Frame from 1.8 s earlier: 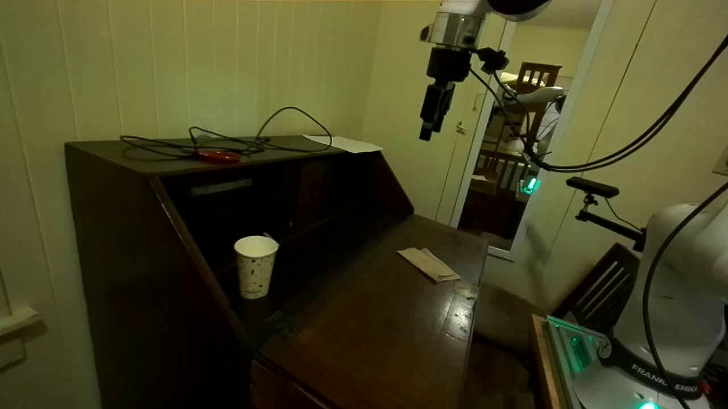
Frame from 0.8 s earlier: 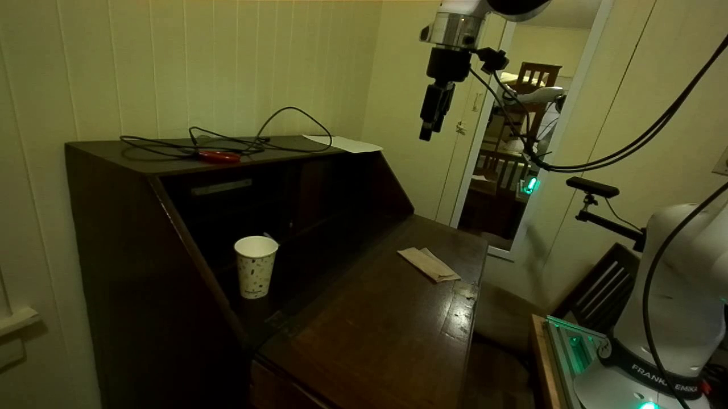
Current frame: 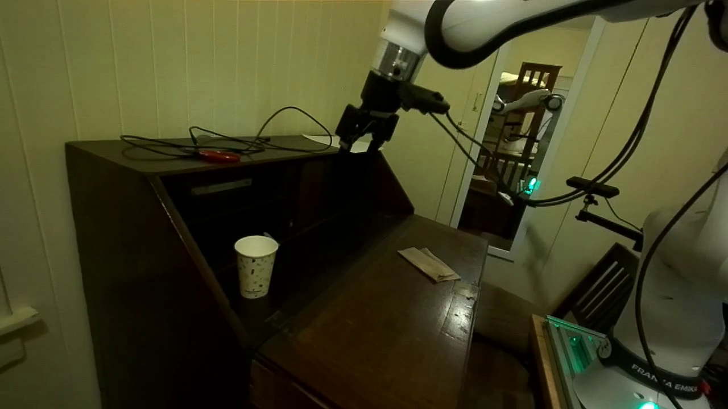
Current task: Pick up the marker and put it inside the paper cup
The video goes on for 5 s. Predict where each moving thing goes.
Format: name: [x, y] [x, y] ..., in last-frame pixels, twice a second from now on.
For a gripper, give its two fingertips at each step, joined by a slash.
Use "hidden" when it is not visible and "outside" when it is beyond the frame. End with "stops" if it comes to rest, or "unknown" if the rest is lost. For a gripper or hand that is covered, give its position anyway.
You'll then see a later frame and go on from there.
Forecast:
marker with black cap: [275, 242] [275, 242] [275, 242] [275, 242] [275, 242] [275, 242] [275, 242] [293, 230] [313, 217] [342, 197] [342, 184]
gripper: [368, 157]/[342, 159] [342, 194]/[316, 201] [330, 206]/[303, 213] [325, 217]/[296, 223] [317, 239]/[288, 245] [308, 238]/[279, 245] [301, 249]/[280, 255] [297, 252]/[289, 255] [329, 225]/[323, 228] [364, 197]/[361, 200] [365, 180]/[365, 185]

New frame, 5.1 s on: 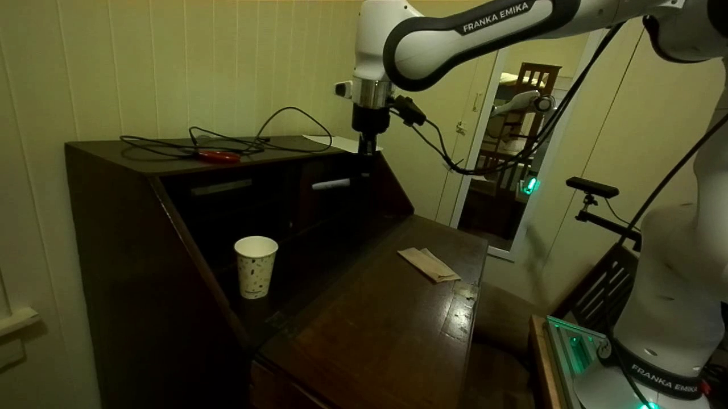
marker with black cap: [341, 183] [334, 185] [333, 191] [324, 208] [308, 203] [289, 204] [273, 217] [266, 234] [259, 251] [256, 262] [262, 263]
gripper: [363, 179]/[363, 183] [355, 176]/[357, 182] [351, 177]/[355, 182] [338, 187]/[345, 193] [328, 188]/[334, 195] [301, 175]/[308, 183] [286, 190]/[294, 197] [283, 210]/[292, 216] [263, 218]/[277, 227] [260, 201]/[293, 221] [305, 143]/[334, 167]

